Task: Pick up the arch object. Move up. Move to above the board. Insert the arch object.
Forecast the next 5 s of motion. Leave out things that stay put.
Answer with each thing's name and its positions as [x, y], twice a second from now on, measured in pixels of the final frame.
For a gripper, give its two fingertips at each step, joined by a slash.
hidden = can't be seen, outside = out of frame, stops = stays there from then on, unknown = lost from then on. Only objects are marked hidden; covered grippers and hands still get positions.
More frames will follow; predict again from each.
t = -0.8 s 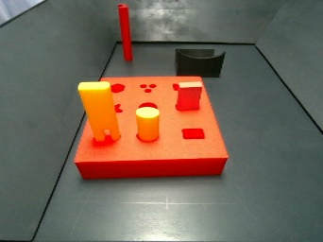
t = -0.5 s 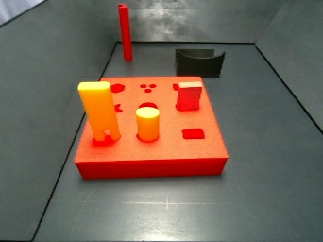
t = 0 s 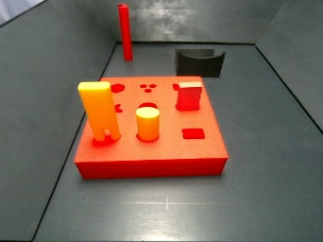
red arch peg: [126, 33] [126, 33] [129, 33] [133, 28] [135, 19] [137, 9] [139, 2] [142, 0] [145, 0] [151, 0] [155, 0]
gripper: [154, 0]/outside [147, 17]/[118, 17] [140, 23]/[127, 23] [140, 23]/[127, 23] [137, 21]/[124, 21] [137, 3]/[124, 3] outside outside outside outside outside

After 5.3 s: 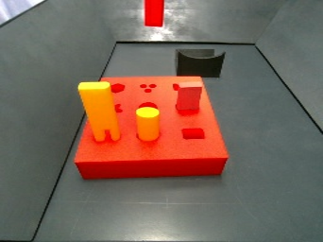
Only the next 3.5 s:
red arch peg: [154, 0] [160, 6] [166, 13] [174, 20] [184, 27] [193, 41] [187, 49] [190, 55]
gripper: outside outside outside outside [195, 12]/[186, 4] [198, 35]/[195, 26] [192, 44]/[190, 36] [194, 49]/[192, 40]

